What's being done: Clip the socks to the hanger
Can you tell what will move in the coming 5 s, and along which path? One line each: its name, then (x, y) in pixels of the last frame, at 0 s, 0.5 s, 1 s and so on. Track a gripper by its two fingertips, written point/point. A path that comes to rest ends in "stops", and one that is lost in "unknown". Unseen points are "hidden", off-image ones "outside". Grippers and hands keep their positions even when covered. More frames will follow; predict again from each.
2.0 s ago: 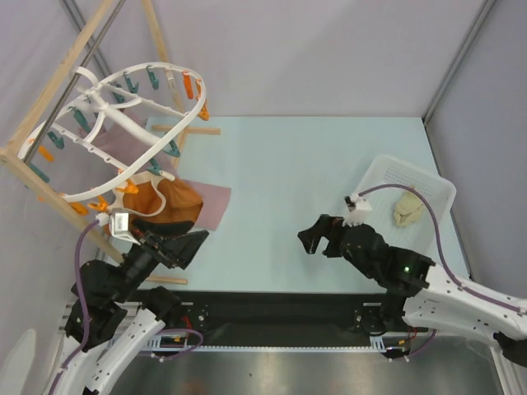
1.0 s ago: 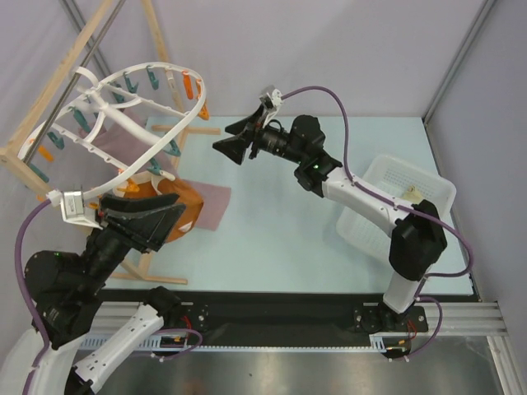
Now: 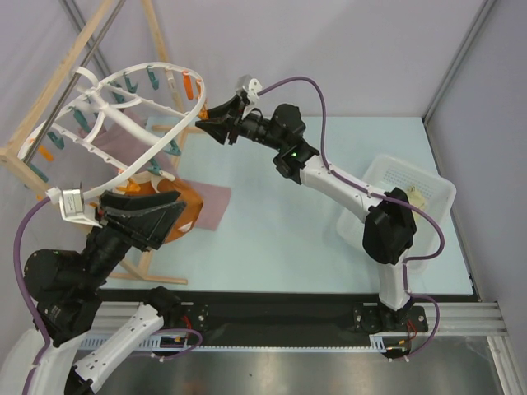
white round clip hanger: (115, 130) (115, 130) (114, 131) (107, 137) (99, 143) (103, 139) (103, 139) (101, 141) stops
orange cloth: (161, 208) (157, 214) (153, 220) (146, 233) (139, 247) (151, 227) (156, 226) (143, 229) (139, 236) stops
wooden drying rack: (111, 140) (111, 140) (111, 140) (106, 141) (101, 142) stops
robot's left gripper: (179, 189)/(186, 198) (196, 179)/(202, 185) (200, 165)/(207, 164) (185, 167)/(193, 165) (127, 186)/(128, 200) (146, 188)/(147, 207) (144, 188)/(143, 208) (145, 189)/(142, 209) (146, 189)/(142, 208) (146, 189)/(142, 208) (142, 191)/(139, 206)
robot's right gripper: (196, 124)/(200, 116) (193, 132)/(196, 127) (196, 143)/(200, 138) (201, 145)/(206, 138) (197, 154)/(218, 133) (201, 178)/(214, 159) (191, 173)/(192, 154) (176, 166)/(175, 149) (161, 186)/(160, 169) (156, 190)/(155, 175) (151, 187)/(150, 174)

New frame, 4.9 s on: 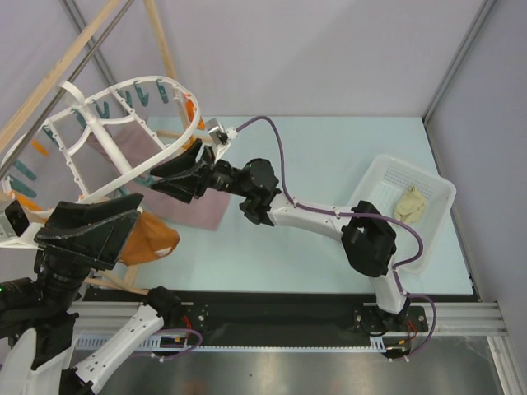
white round clip hanger: (99, 142) (99, 142) (98, 139) (104, 135) (110, 134) (112, 137) (111, 143) (111, 145) (112, 144) (116, 142) (116, 139)
pink cloth: (161, 176) (162, 176) (163, 175) (164, 167) (165, 164) (166, 165) (169, 174) stops
orange cloth: (137, 235) (137, 234) (131, 234) (133, 235) (136, 235) (138, 243) (137, 218) (135, 223) (132, 226) (133, 226) (135, 229)
robot's left gripper: (141, 190)/(138, 206) (140, 191)/(137, 203) (128, 193)/(127, 195) (139, 194)/(139, 190) (143, 192)/(148, 187) (148, 187)/(155, 184) (140, 190)/(149, 186) (139, 184)/(144, 180) (141, 178)/(145, 175) (147, 174)/(152, 170) (150, 170)/(151, 169)
robot's right gripper: (152, 186)/(151, 173) (147, 186)/(147, 181) (142, 192)/(143, 188) (142, 195)/(146, 190) (155, 191)/(159, 187) (156, 194)/(160, 189) (153, 185)/(157, 179) (154, 194)/(158, 189) stops

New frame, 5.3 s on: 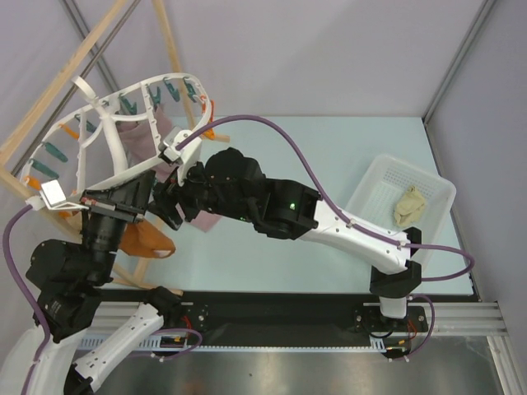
long pale yellow sock: (409, 206) hidden (407, 208) (407, 208) (406, 209) (404, 209) (406, 209) (405, 210) (399, 206) (395, 206) (395, 209)
robot's right gripper: (146, 207)/(164, 184) (221, 200)/(246, 179) (393, 164)/(412, 179) (414, 190)/(423, 204) (410, 194)/(415, 200) (408, 190)/(415, 197) (408, 183)/(417, 191) (408, 192)/(409, 193) (402, 172)/(402, 172) (386, 187)/(400, 192) (394, 196)/(406, 203)

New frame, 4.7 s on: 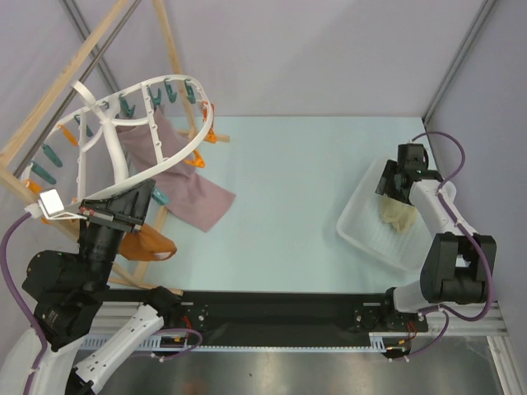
long pale yellow sock: (395, 210) (395, 211) (394, 215) (398, 208) (337, 182) (245, 218) (209, 212) (198, 202) (192, 201) (187, 203) (184, 207)
robot's right gripper: (383, 192)/(403, 200) (390, 197)/(401, 204) (384, 208)/(391, 211) (397, 199)/(397, 199) (347, 187)/(347, 187) (248, 234)/(248, 234) (218, 214)/(218, 214) (207, 213)/(207, 213) (200, 212)/(200, 212) (195, 214)/(195, 214) (188, 219)/(188, 219)

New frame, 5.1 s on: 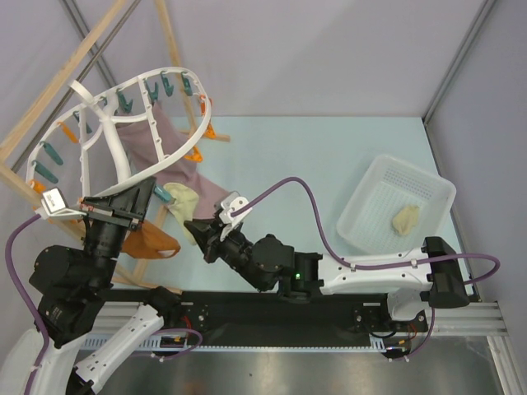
white round clip hanger: (119, 135) (119, 135) (119, 135) (119, 135) (119, 135) (115, 136) (108, 139) stops
long pale yellow sock: (183, 208) (182, 214) (182, 214) (180, 214) (178, 213) (169, 212) (155, 208) (147, 207) stops
orange cloth: (142, 235) (142, 235) (142, 235) (142, 235) (144, 235) (136, 233) (120, 231) (112, 231) stops
robot's left gripper: (156, 176)/(156, 175) (156, 176)/(156, 175) (156, 176)/(156, 175) (156, 176)/(156, 176) (156, 177)/(156, 175) (161, 189)/(164, 179) (157, 213)/(160, 205) (166, 223)/(168, 225) (180, 204)/(183, 205) (173, 208)/(176, 209) (169, 210)/(172, 212)
robot's right gripper: (186, 222)/(186, 222) (182, 231)/(182, 231) (181, 232)/(181, 232) (178, 231)/(178, 231) (177, 230)/(177, 230) (171, 234)/(183, 221) (200, 220)/(219, 203) (232, 203)/(249, 187) (219, 208)/(226, 184) (207, 196)/(207, 170) (192, 188)/(191, 166)

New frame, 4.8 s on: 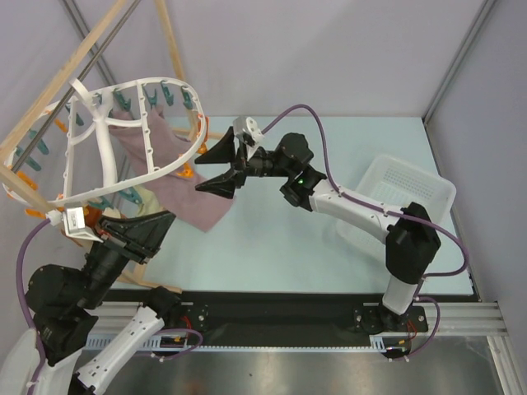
long pale yellow sock: (147, 207) (147, 207) (146, 208) (131, 208) (120, 207) hidden hidden (79, 206) (77, 206) (82, 207) (84, 207)
orange cloth: (110, 230) (112, 230) (110, 230) (99, 229) (96, 230) (103, 232) (97, 229) (97, 228) (92, 226) (98, 224) (101, 221)
robot's left gripper: (171, 209)/(174, 211) (168, 211)/(172, 213) (166, 212)/(170, 215) (164, 200)/(169, 200) (146, 198)/(153, 196) (158, 186)/(165, 184) (165, 179)/(173, 177) (164, 175)/(172, 173) (166, 167)/(174, 166) (168, 165)/(172, 164) (172, 163)/(175, 162)
robot's right gripper: (196, 188)/(195, 163) (185, 191)/(183, 171) (180, 184)/(180, 177) (163, 199)/(165, 192) (160, 198)/(164, 192) (171, 189)/(175, 184) (172, 191)/(176, 185) (171, 186)/(176, 181) (169, 186)/(173, 181) (168, 186)/(173, 181) (206, 206)/(235, 181)

